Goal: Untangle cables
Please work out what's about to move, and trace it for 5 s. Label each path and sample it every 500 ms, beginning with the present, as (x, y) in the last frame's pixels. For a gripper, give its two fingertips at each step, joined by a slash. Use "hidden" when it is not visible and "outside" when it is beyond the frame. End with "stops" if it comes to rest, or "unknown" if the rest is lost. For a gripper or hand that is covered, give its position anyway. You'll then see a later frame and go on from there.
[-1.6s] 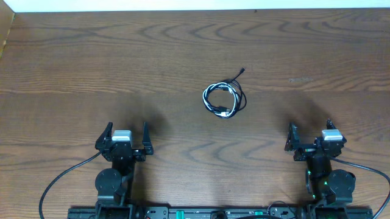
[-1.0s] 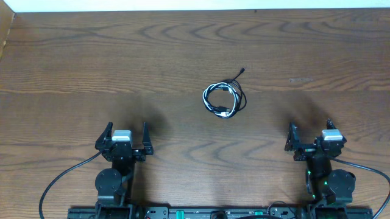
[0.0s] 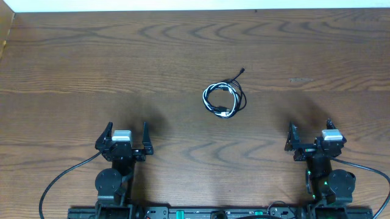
robot's right gripper: (291, 123)/(325, 121) (291, 123)/(325, 121) (291, 123)/(325, 121) (291, 123)/(325, 121) (291, 123)/(325, 121) (291, 123)/(325, 121) (291, 123)/(325, 121) (291, 123)/(325, 121) (290, 123)/(324, 121) (285, 125)/(318, 120) (283, 126)/(316, 120)

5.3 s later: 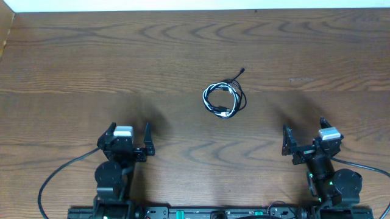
black cable: (227, 96) (227, 96) (227, 96) (227, 96) (227, 96) (227, 96) (226, 96) (225, 95) (235, 106) stops
white cable: (221, 100) (221, 100) (221, 100) (221, 100) (221, 100) (221, 100) (220, 100) (219, 99) (230, 108) (235, 106) (235, 107)
robot's left gripper: (115, 124)/(147, 125) (122, 104)/(154, 109) (151, 78)/(180, 87) (178, 77)/(204, 86) (190, 90)/(207, 90) (198, 98)/(208, 96) (199, 98)/(204, 97) (202, 98)/(203, 97) (219, 95)/(220, 95) (229, 94)/(230, 95) (230, 95)/(230, 95)
robot's right gripper: (285, 125)/(318, 119) (285, 117)/(319, 111) (286, 99)/(320, 94) (277, 92)/(307, 88) (273, 94)/(299, 92) (273, 96)/(298, 93) (273, 96)/(298, 93) (274, 97)/(298, 95) (274, 93)/(296, 93) (268, 94)/(287, 97) (244, 96)/(257, 99)

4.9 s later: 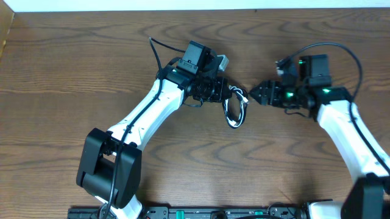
black cable: (236, 106) (234, 106) (233, 106) (243, 114) (244, 114) (244, 114) (244, 113) (239, 110) (236, 109) (234, 110) (228, 111)
white cable: (235, 106) (233, 107) (231, 108) (238, 116) (239, 119) (239, 119) (240, 116) (236, 113) (234, 112) (232, 113) (227, 114)
robot's left gripper: (230, 95)/(230, 95) (230, 95)/(230, 95) (230, 95)/(230, 95) (216, 98)/(226, 98) (213, 100)/(225, 100) (219, 114)/(227, 113) (224, 113)/(225, 113) (227, 93)/(228, 93) (224, 100)/(225, 100) stops
robot's right gripper: (249, 93)/(263, 96) (235, 108)/(245, 112) (238, 115)/(238, 115) (254, 115)/(254, 115) (258, 116)/(262, 117) (258, 115)/(266, 117) (257, 113)/(266, 115) (238, 96)/(245, 98) (238, 93)/(244, 96) (230, 96)/(236, 100) (228, 95)/(234, 99)

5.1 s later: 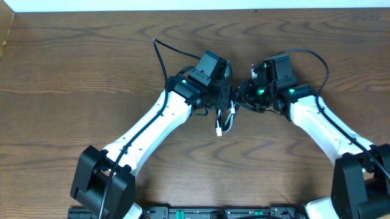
black cable: (226, 111) (220, 119) (217, 117) (220, 107) (229, 112) (237, 121) (239, 125) (239, 125) (239, 125) (238, 121) (237, 118)
white cable: (225, 114) (218, 119) (217, 117) (220, 107) (228, 113) (236, 122) (238, 126) (238, 126) (238, 126) (236, 122) (234, 117)
robot's left gripper: (225, 98)/(226, 99) (226, 97)/(227, 97) (231, 92)/(231, 92) (229, 92)/(230, 92) (227, 100)/(228, 100) (222, 115)/(225, 115) (209, 112)/(223, 112) (204, 126)/(213, 124) (213, 131)/(222, 129) (218, 132)/(219, 131) (223, 115)/(224, 115)
robot's right gripper: (227, 96)/(233, 99) (224, 101)/(228, 104) (229, 102)/(233, 104) (244, 97)/(249, 99) (248, 101)/(255, 103) (248, 101)/(255, 104) (247, 101)/(256, 105) (247, 103)/(257, 106) (247, 103)/(258, 107) (247, 104)/(258, 108) (241, 104)/(251, 107)

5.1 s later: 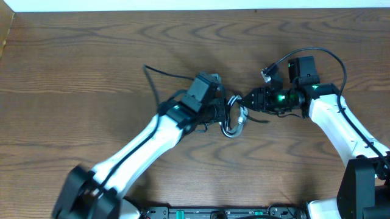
black cable: (236, 117) (231, 119) (226, 120) (221, 121) (214, 116) (218, 114) (220, 112) (213, 117) (212, 117) (229, 113) (243, 117)
white cable: (233, 116) (228, 118) (223, 120) (218, 121) (212, 116) (216, 114) (217, 112) (210, 119) (211, 119) (229, 115) (244, 115)
robot's left gripper: (225, 108)/(226, 108) (225, 105)/(226, 105) (225, 105)/(226, 105) (225, 106)/(226, 106) (210, 95)/(211, 95) (217, 102)/(218, 102) (219, 100)/(220, 100) (218, 101)/(219, 101) (204, 99)/(205, 98) (195, 105)/(197, 105) (204, 105)/(221, 109)
robot's right gripper: (240, 102)/(249, 104) (228, 98)/(237, 101) (226, 92)/(233, 95) (223, 101)/(226, 103) (227, 108)/(227, 108) (227, 97)/(232, 100) (224, 96)/(230, 100) (207, 98)/(211, 100) (221, 105)/(221, 105) (250, 97)/(250, 97) (258, 100)/(258, 100)

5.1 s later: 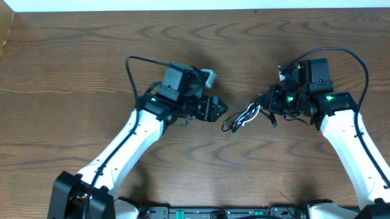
black cable: (245, 118) (245, 118) (245, 118) (245, 115) (237, 110) (226, 105) (223, 105) (220, 103) (216, 102) (210, 102) (221, 96)
white cable: (247, 115) (248, 115) (249, 115) (245, 114) (234, 111) (221, 108) (219, 107) (216, 104) (213, 101) (207, 100) (227, 101)
robot's left gripper: (211, 104)/(228, 109) (237, 114)/(247, 120) (241, 118)/(246, 120) (243, 119)/(243, 119) (231, 110)/(232, 111) (226, 107)/(227, 107) (220, 101)/(221, 101) (222, 94)/(223, 94) (220, 92)/(221, 92) (219, 90)/(220, 90) (196, 82)/(197, 81)
robot's right gripper: (258, 100)/(258, 100) (259, 102)/(259, 102) (259, 102)/(259, 102) (263, 103)/(263, 103) (288, 104)/(288, 104) (273, 101)/(291, 109) (257, 97)/(273, 104) (239, 91)/(251, 96) (223, 88)/(232, 94) (212, 99)/(216, 102) (253, 113)/(253, 113)

